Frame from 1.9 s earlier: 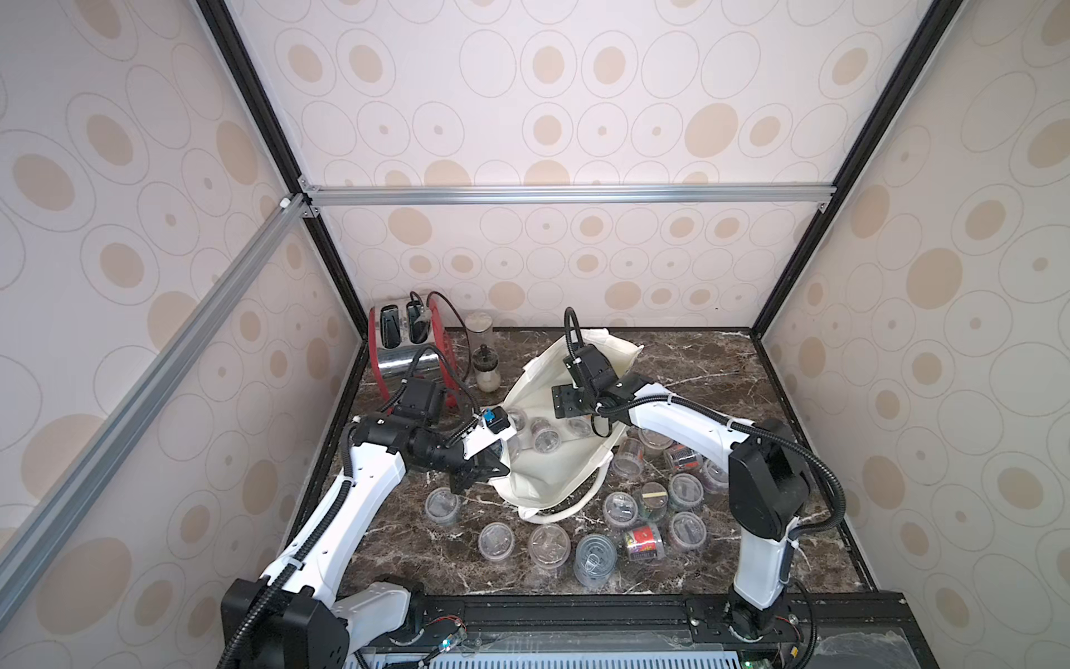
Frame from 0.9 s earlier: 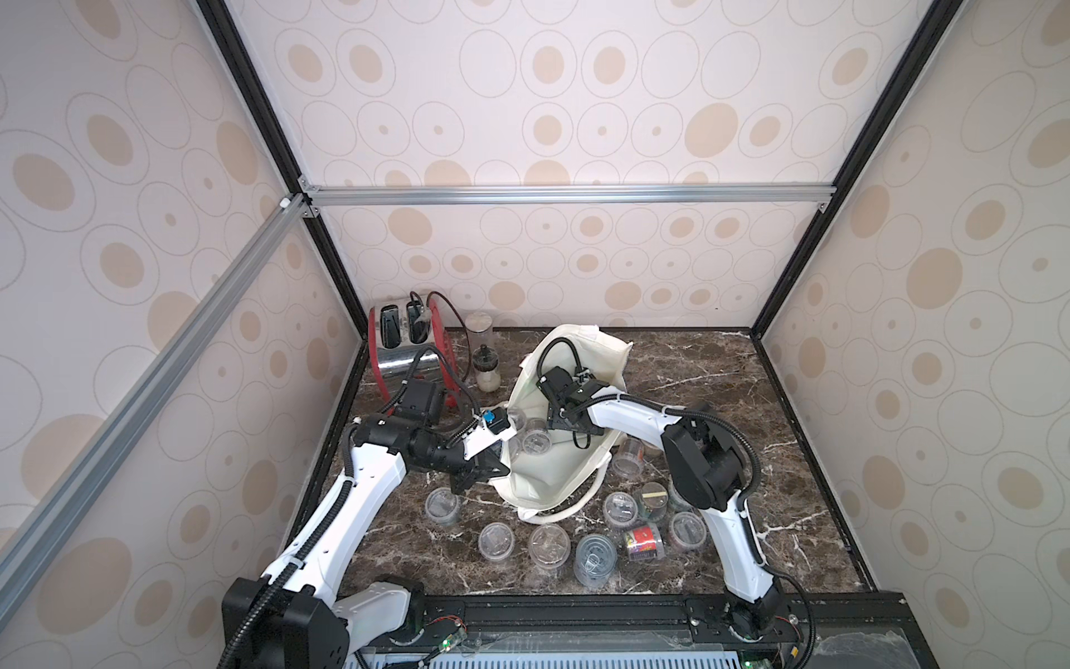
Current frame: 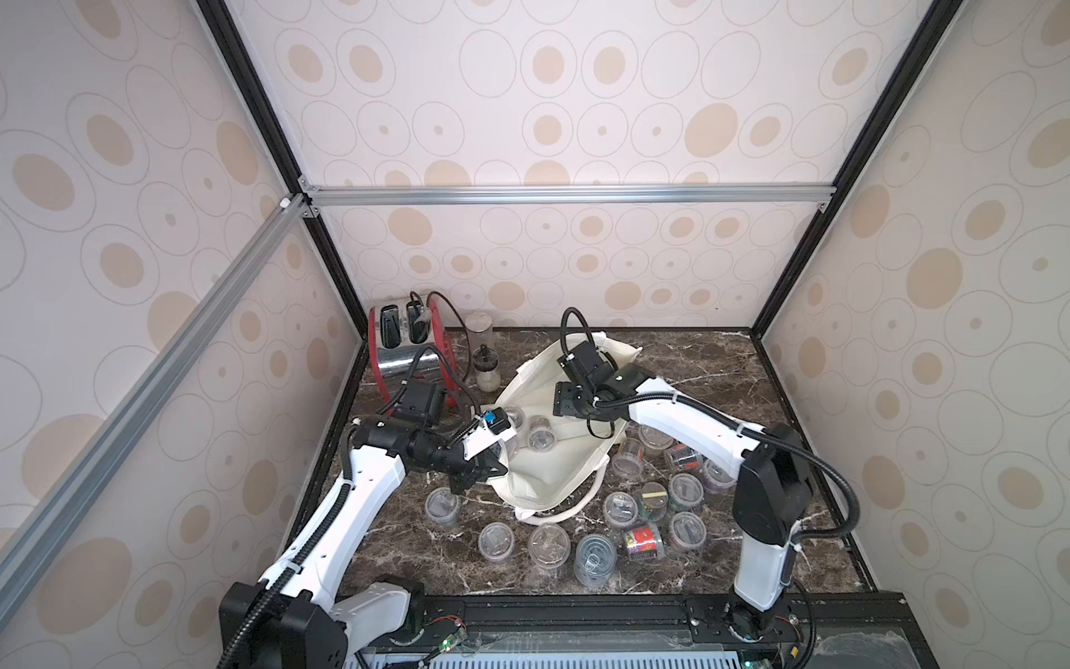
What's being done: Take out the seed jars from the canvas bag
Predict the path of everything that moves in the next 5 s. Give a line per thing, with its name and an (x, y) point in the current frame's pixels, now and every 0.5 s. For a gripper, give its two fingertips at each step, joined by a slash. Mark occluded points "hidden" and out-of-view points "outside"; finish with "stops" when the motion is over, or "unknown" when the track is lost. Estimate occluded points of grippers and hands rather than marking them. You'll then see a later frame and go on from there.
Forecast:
clear seed jar: hidden (594, 425) (689, 430) (734, 431) (741, 438) (735, 441) stops
robot's left gripper: (504, 469)/(504, 470) (497, 456)/(498, 458) (499, 446)/(499, 447) (499, 444)/(500, 445) (500, 444)/(501, 445) (500, 449)/(501, 450) (500, 462)/(501, 464) stops
robot's right gripper: (557, 404)/(588, 408) (570, 423)/(601, 430) (690, 412)/(717, 434) (716, 424)/(740, 448) (722, 436)/(750, 455) (717, 433)/(748, 453) (673, 397)/(709, 403) (604, 442)/(637, 423) (524, 463)/(557, 439) (530, 443)/(567, 427) (529, 442)/(564, 428)

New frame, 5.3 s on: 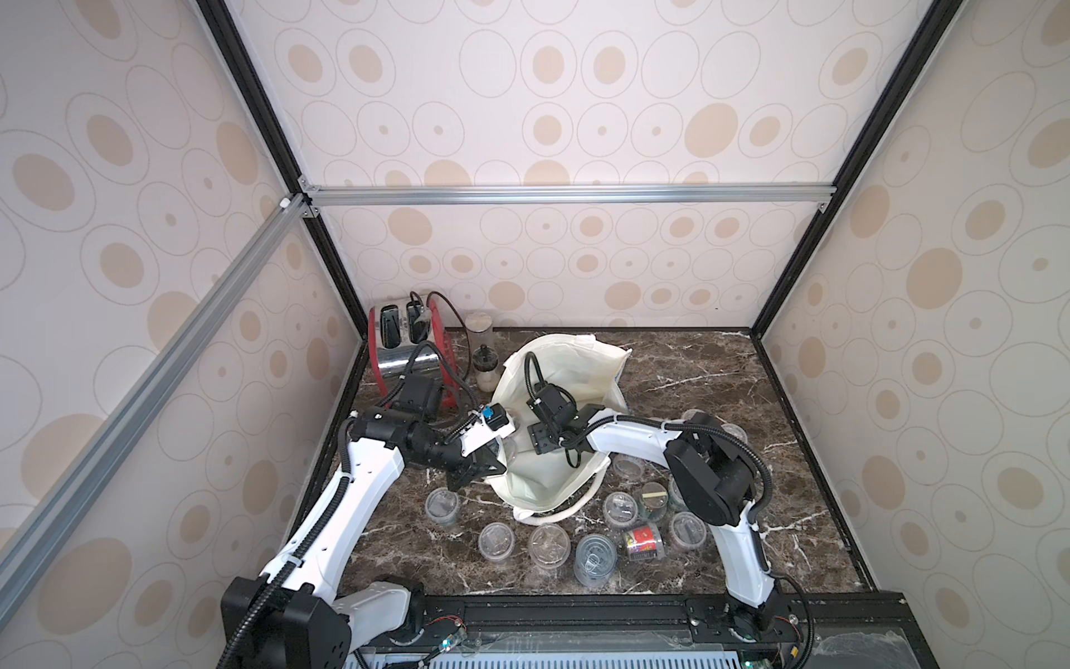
cream canvas bag: (558, 421) (558, 423) (557, 410) (554, 382) (552, 371) (550, 370) (548, 370) (549, 371) (553, 379) (561, 402) (561, 413)
clear seed jar: (535, 438) (542, 433) (554, 447) (573, 482) (579, 500) (580, 505) (587, 511) stops
clear seed jar: hidden hidden (504, 407) (500, 386) (498, 378) (498, 376) (498, 375) (499, 376) (501, 380) hidden hidden
robot's left gripper: (503, 469)/(504, 470) (500, 465)/(501, 466) (504, 435)/(505, 437) (501, 395)/(502, 396) (502, 389)/(503, 390) (501, 391)/(503, 392) (502, 394)/(503, 395) (503, 394)/(504, 395) (504, 404)/(505, 405) (503, 431)/(504, 433) (501, 447)/(501, 448)
robot's right gripper: (536, 437)/(563, 426) (531, 424)/(558, 416) (528, 430)/(553, 421) (526, 485)/(547, 466) (558, 508)/(580, 487) (554, 513)/(575, 492) (568, 523)/(590, 500) (564, 515)/(590, 488) (553, 492)/(580, 462) (516, 431)/(552, 425) (511, 413)/(546, 417)

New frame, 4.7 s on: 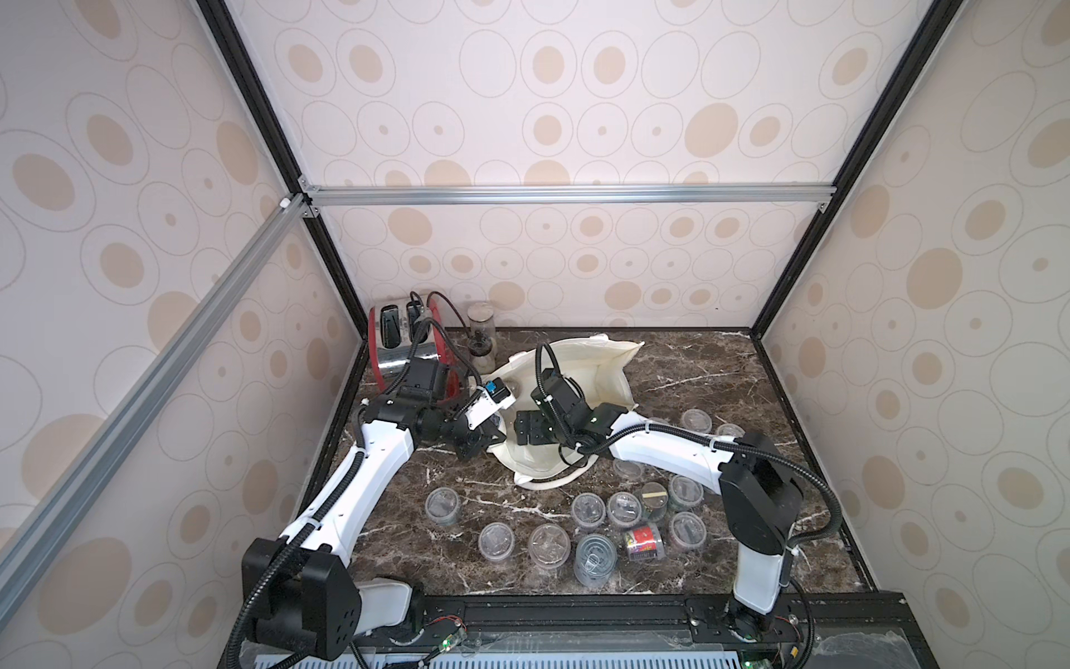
clear seed jar: hidden hidden hidden hidden hidden hidden hidden hidden hidden (533, 403) (580, 400)
robot's left gripper: (502, 436)/(503, 438) (500, 452)/(501, 453) (501, 463)/(502, 464) (500, 463)/(501, 464) (500, 465)/(501, 466) (500, 465)/(501, 466) (500, 465)/(500, 466) (500, 464)/(500, 466) (500, 464)/(500, 466) (500, 455)/(500, 457) (500, 450)/(501, 452)
robot's right gripper: (516, 425)/(553, 423) (510, 404)/(543, 410) (490, 405)/(523, 408) (496, 410)/(524, 412) (525, 409)/(554, 411) (501, 412)/(533, 412) (493, 428)/(526, 426) (499, 433)/(530, 430) (508, 431)/(534, 431) (518, 410)/(543, 413) (609, 400)/(634, 403)

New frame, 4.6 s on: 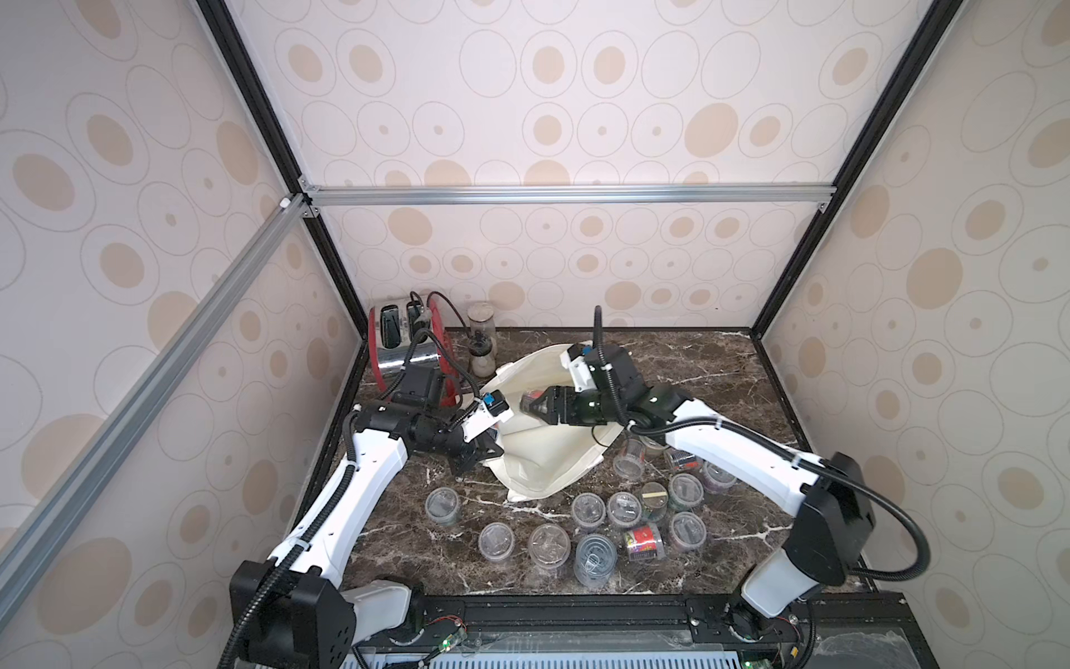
cream canvas bag: (553, 420) (556, 420) (558, 420) (558, 430) (558, 430) (557, 437) (555, 440) (553, 442) (547, 430) stops
clear seed jar: (533, 403) (597, 399) (661, 395) (672, 396) (670, 401) hidden (670, 401) stops
robot's left gripper: (500, 451)/(500, 452) (500, 451)/(501, 452) (500, 451)/(501, 452) (499, 458)/(499, 460) (498, 457)/(498, 458) (495, 462)/(495, 464) (496, 462)/(496, 464) (493, 469)/(494, 470) stops
robot's right gripper: (531, 407)/(556, 410) (639, 399)/(663, 405) (656, 396)/(687, 400) (657, 399)/(687, 396) (655, 398)/(689, 395) (627, 402)/(663, 388) (542, 456)/(569, 428) (492, 452)/(527, 446) (483, 434)/(516, 439) (470, 424)/(500, 428) (513, 422)/(544, 425)

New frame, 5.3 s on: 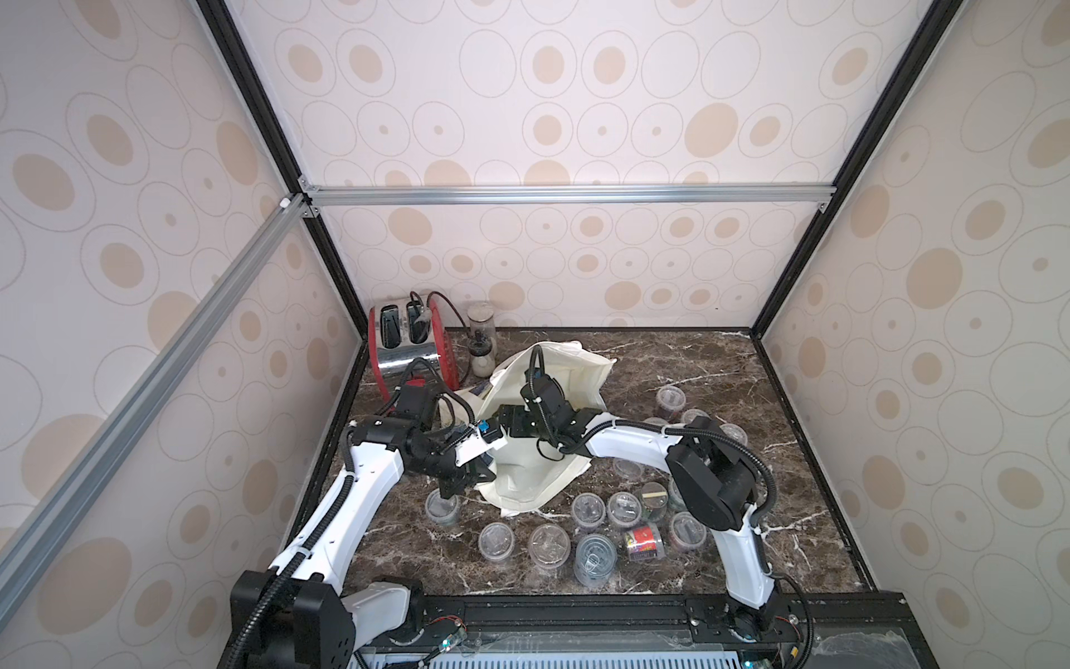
seed jar with red label: hidden hidden (498, 453) (508, 456) (507, 455) (509, 455) (521, 454) (521, 455) (527, 452) (536, 448) (539, 445)
robot's left gripper: (493, 476)/(494, 478) (493, 480)/(494, 482) (489, 481)/(490, 483) (482, 477)/(482, 479) (482, 476)/(483, 478) (482, 470)/(483, 472) (485, 456)/(486, 458) (488, 455)/(488, 456) (490, 449)/(490, 451) (497, 430)/(498, 431) (496, 456)/(497, 458)
robot's right gripper: (492, 419)/(524, 419) (459, 437)/(491, 435) (501, 429)/(533, 428) (507, 423)/(541, 422) (493, 446)/(529, 438) (498, 452)/(528, 444) (507, 436)/(534, 433) (503, 446)/(538, 436) (516, 447)/(541, 440) (533, 414)/(561, 415) (519, 460)/(555, 446)

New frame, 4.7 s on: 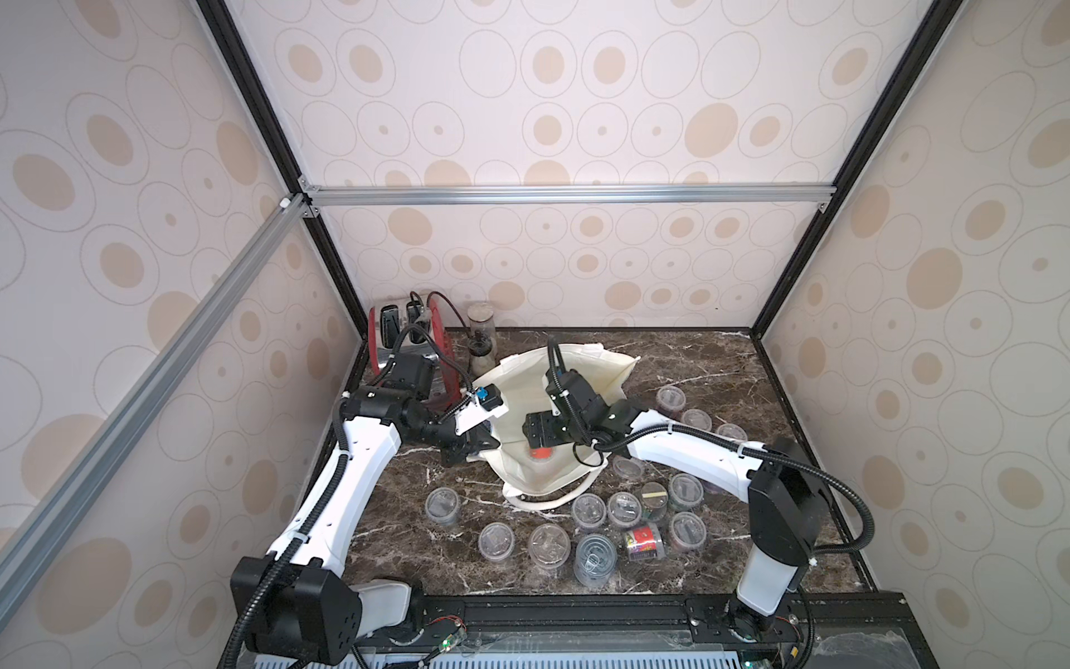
cream canvas bag: (550, 421) (550, 425) (550, 428) (552, 424) (560, 396) (571, 375) (586, 362) stops
seed jar with red label: (540, 447) (539, 445) (537, 443) (538, 435) (552, 419) (542, 429) (496, 477) (492, 489) stops
robot's left gripper: (497, 442)/(498, 444) (496, 456)/(497, 458) (497, 457)/(497, 459) (500, 450)/(500, 452) (510, 410)/(511, 411) (524, 377)/(525, 378) (536, 362)/(536, 362) (529, 356)/(540, 358) (480, 342)/(503, 350) (431, 378)/(467, 384) (409, 422)/(451, 423)
robot's right gripper: (524, 429)/(559, 423) (524, 456)/(559, 443) (529, 452)/(556, 443) (523, 431)/(549, 427) (538, 415)/(563, 410) (529, 436)/(552, 423) (479, 502)/(501, 479) (482, 499)/(503, 479) (480, 504)/(507, 480) (481, 479)/(515, 449) (600, 410)/(648, 397)

